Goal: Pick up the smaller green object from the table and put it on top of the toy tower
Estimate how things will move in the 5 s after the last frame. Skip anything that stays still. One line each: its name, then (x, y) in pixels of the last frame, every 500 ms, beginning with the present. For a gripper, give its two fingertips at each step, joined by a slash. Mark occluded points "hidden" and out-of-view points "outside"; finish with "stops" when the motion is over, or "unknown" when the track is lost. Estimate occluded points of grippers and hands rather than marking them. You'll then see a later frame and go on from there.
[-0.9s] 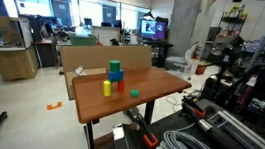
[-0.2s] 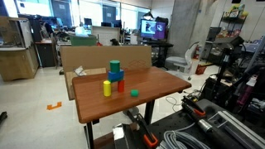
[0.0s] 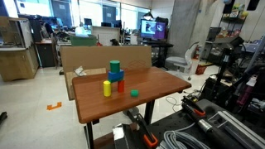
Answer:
small green cylinder: (135, 93) (135, 93) (135, 93) (135, 93) (135, 93) (135, 93) (135, 93) (135, 93) (135, 93) (138, 92) (149, 87)
gripper: (250, 10)/(228, 13) (208, 39)/(188, 42) (187, 67)/(168, 72) (167, 80)/(147, 83) (154, 84)/(134, 85) (151, 85)/(132, 86) (149, 87)/(130, 89) (146, 91)/(128, 93) (139, 94)/(130, 95) (140, 94)/(134, 94) (153, 89)/(146, 88)

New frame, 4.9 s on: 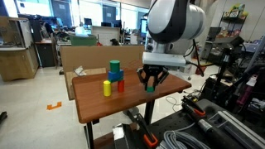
small green cylinder: (150, 89) (144, 77) (138, 64) (132, 54) (126, 56) (121, 59) (117, 60) stops
gripper: (153, 91)/(146, 91) (147, 67)/(140, 66) (137, 53)/(130, 52) (135, 55)/(127, 56) (128, 56)/(121, 57) (123, 60)/(116, 61) (119, 61)/(112, 62) (121, 58)/(114, 59) (125, 57)/(111, 60) (128, 54)/(109, 58) (143, 47)/(125, 48)

